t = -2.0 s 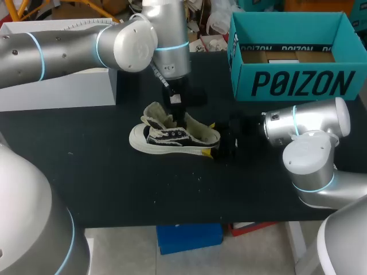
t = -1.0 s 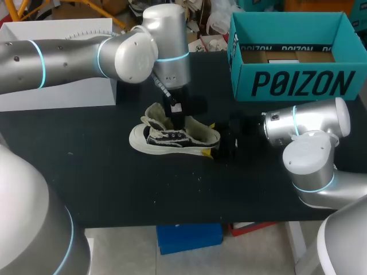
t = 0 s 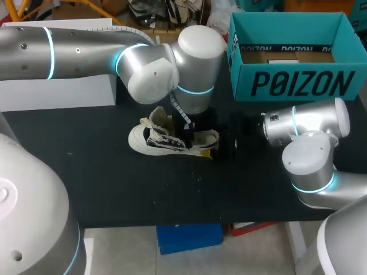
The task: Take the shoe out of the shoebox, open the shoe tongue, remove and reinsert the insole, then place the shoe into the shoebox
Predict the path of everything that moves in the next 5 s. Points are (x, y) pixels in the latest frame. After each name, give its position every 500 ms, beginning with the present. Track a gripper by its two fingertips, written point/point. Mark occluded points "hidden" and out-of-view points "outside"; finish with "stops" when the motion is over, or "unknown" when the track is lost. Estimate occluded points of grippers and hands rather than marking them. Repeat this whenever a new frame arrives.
blue and white insole: (178, 138) (178, 138) (178, 138) (178, 137) (178, 137) (178, 136) (179, 134) (182, 133) (185, 134) stops
robot's left gripper: (180, 147)/(181, 152) (176, 144)/(177, 149) (175, 140)/(176, 145) (174, 140)/(175, 142) (175, 140)/(175, 141) (174, 140)/(174, 141) (173, 136)/(173, 137) (179, 138)/(179, 139) (186, 138)/(185, 139) (193, 137)/(190, 146) (200, 135)/(198, 145)

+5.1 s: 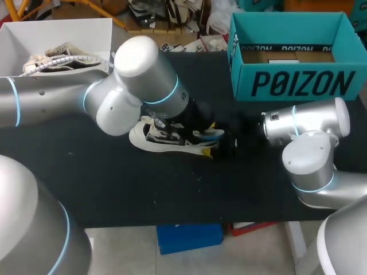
blue and white insole: (186, 134) (188, 133) (190, 125) (192, 118) (193, 109) (196, 94) (194, 84) (190, 76) stops
robot's left gripper: (202, 135)/(200, 144) (209, 137)/(208, 139) (206, 140)/(205, 142) (210, 112)/(209, 115) (205, 98)/(204, 100) (204, 77)/(203, 79) (205, 61)/(204, 62) (198, 48)/(197, 49) stops
robot's right gripper: (201, 152)/(205, 133) (201, 152)/(205, 133) (201, 151)/(205, 133) (201, 151)/(205, 133) (201, 151)/(205, 133) (201, 151)/(205, 133) (201, 151)/(205, 133) (201, 151)/(205, 133) (204, 150)/(207, 131) (224, 145)/(224, 122) (229, 135)/(225, 113)

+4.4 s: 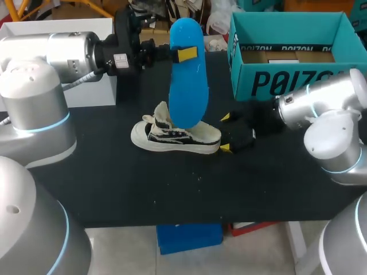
robot's right gripper: (220, 148)/(221, 125) (229, 136)/(226, 114) (224, 132)/(222, 109) (218, 133)/(216, 110) (212, 132)/(210, 110) (207, 131)/(207, 109) (205, 134)/(206, 110) (208, 139)/(211, 116) (217, 140)/(220, 116) (222, 133)/(223, 108) (213, 125)/(209, 102)

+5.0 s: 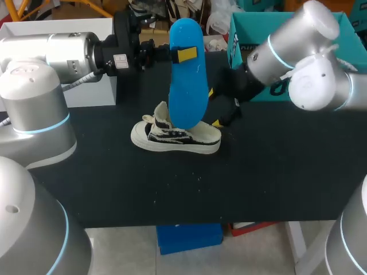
black and white canvas shoe: (175, 132) (175, 132) (175, 132) (175, 132) (175, 132) (182, 124) (197, 107) (193, 113) (192, 116) (196, 119) (196, 119)
robot's right gripper: (213, 125)/(209, 102) (199, 124)/(196, 102) (187, 128)/(185, 107) (185, 130)/(184, 113) (183, 123)/(183, 121) (188, 115)/(188, 115) (203, 97)/(204, 97) (201, 106)/(201, 105) (201, 114)/(201, 114) (197, 116)/(204, 116) (191, 97)/(217, 104)

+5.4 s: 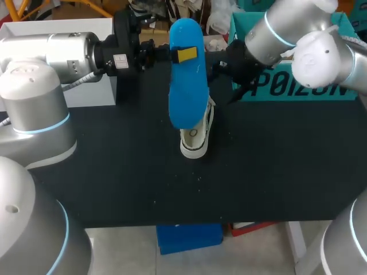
blue and white insole: (188, 75) (188, 75) (188, 75) (188, 73) (188, 80) (191, 87) (197, 110) (187, 128) (192, 138) (192, 147) (194, 154)
robot's left gripper: (196, 49)/(196, 51) (196, 49)/(196, 51) (196, 49)/(196, 51) (196, 49)/(196, 51) (203, 73)/(203, 76) (204, 75)/(205, 79) (216, 112)/(215, 116) (200, 138)/(200, 142) (208, 157)/(207, 160) (208, 172)/(208, 174) (210, 180)/(210, 182)
robot's right gripper: (200, 92)/(224, 101) (209, 88)/(226, 104) (216, 78)/(225, 98) (222, 73)/(227, 95) stops

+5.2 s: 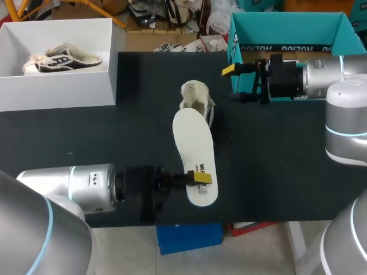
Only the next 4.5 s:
blue and white insole: (196, 156) (193, 142) (193, 116) (194, 105) stops
robot's left gripper: (210, 180)/(210, 182) (206, 165)/(206, 166) (206, 138)/(206, 140) (206, 124)/(206, 126) (206, 124)/(206, 125) (206, 124)/(205, 125) (206, 124)/(205, 125) (205, 122)/(203, 128) (183, 117)/(169, 135) (179, 107)/(156, 124)
robot's right gripper: (222, 74)/(227, 95) (222, 74)/(227, 95) (222, 74)/(227, 95) (222, 74)/(227, 95) (217, 77)/(219, 97) (203, 86)/(205, 105) (199, 97)/(200, 103) stops

